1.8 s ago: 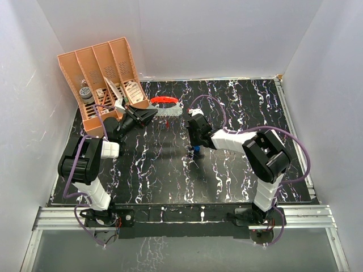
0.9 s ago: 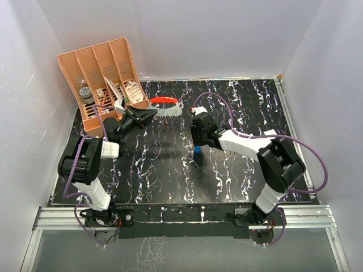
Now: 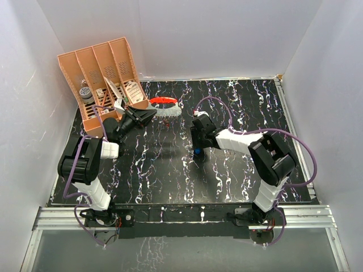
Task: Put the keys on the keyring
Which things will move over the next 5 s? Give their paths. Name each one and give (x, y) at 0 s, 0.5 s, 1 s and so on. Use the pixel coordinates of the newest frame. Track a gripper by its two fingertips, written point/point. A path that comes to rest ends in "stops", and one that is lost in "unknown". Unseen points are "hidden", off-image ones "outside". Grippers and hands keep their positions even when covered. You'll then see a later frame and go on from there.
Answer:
blue key: (197, 151) (196, 150) (195, 149) (195, 149) (196, 150) (196, 149) (196, 145) (197, 141) (196, 137) (193, 134) (185, 132)
robot's left gripper: (156, 110)/(156, 110) (156, 110)/(156, 109) (156, 110)/(156, 109) (156, 110)/(156, 109) (154, 110)/(154, 109) (154, 110)/(153, 110) (153, 110)/(153, 109) (153, 110)/(153, 109) (152, 108)/(152, 108) (151, 106)/(151, 105) (151, 105)/(150, 105)
robot's right gripper: (195, 146)/(201, 145) (197, 144)/(198, 144) (197, 140)/(201, 139) (193, 146)/(197, 146) (192, 144)/(197, 144) (192, 143)/(196, 143) (195, 142)/(196, 142) (198, 132)/(199, 132) (200, 127)/(200, 126) (191, 129)/(192, 129) (185, 130)/(185, 129)

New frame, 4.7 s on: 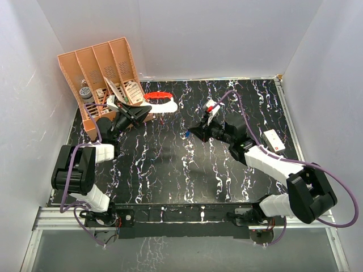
metal key holder with red handle: (159, 103) (162, 104) (166, 105) stops
blue key: (187, 134) (182, 131) (177, 129) (173, 127) (169, 127) (169, 126) (168, 126) (170, 125) (169, 125) (169, 125) (172, 128)
red key: (162, 121) (165, 121) (168, 122) (170, 122) stops
robot's left gripper: (151, 106)/(151, 106) (152, 106)/(152, 105) (158, 107)/(158, 106) (161, 109)/(161, 108) (162, 108)/(162, 108) (162, 108)/(162, 107) (161, 107)/(161, 106) (161, 107)/(161, 107) stops
robot's right gripper: (188, 128)/(189, 128) (182, 129)/(183, 128) (177, 126)/(177, 125) (171, 119)/(172, 118) (169, 121)/(169, 121) (169, 121)/(169, 120) (168, 120)/(168, 120) (170, 119)/(171, 119) (170, 119)/(170, 118) (169, 118)/(170, 117) (174, 122)/(175, 122)

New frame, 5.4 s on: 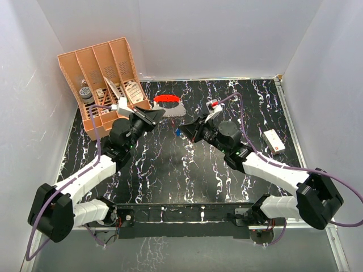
metal key holder with red handle: (168, 107) (172, 109) stops
robot's left gripper: (164, 110)/(164, 110) (168, 114)/(169, 113) (170, 115)/(170, 115) stops

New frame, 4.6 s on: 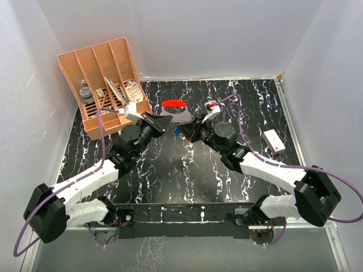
robot's right gripper: (178, 125)/(179, 125) (178, 125)/(179, 125) (178, 124)/(184, 122) (177, 116)/(181, 114) (175, 121)/(180, 118) (176, 120)/(181, 117) (176, 116)/(180, 114) (175, 120)/(179, 117) (176, 120)/(177, 119) (175, 116)/(176, 115) (175, 118)/(178, 116)

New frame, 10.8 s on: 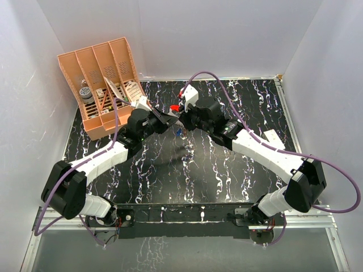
metal key holder with red handle: (179, 116) (179, 115) (179, 114) (175, 111) (168, 111) stops
blue key: (179, 133) (180, 133) (181, 132) (177, 127) (174, 127) stops
red key: (184, 134) hidden hidden hidden (177, 125) (176, 125) hidden hidden hidden hidden hidden
robot's left gripper: (177, 119)/(178, 118) (177, 118)/(178, 117) (177, 118)/(178, 117) (174, 114)/(174, 113) (163, 113)/(163, 113) stops
robot's right gripper: (179, 118)/(182, 116) (180, 127)/(183, 125) (179, 128)/(183, 125) (181, 120)/(185, 117) (180, 120)/(185, 118) (176, 125)/(180, 122) (170, 126)/(174, 123) (170, 124)/(174, 122) stops

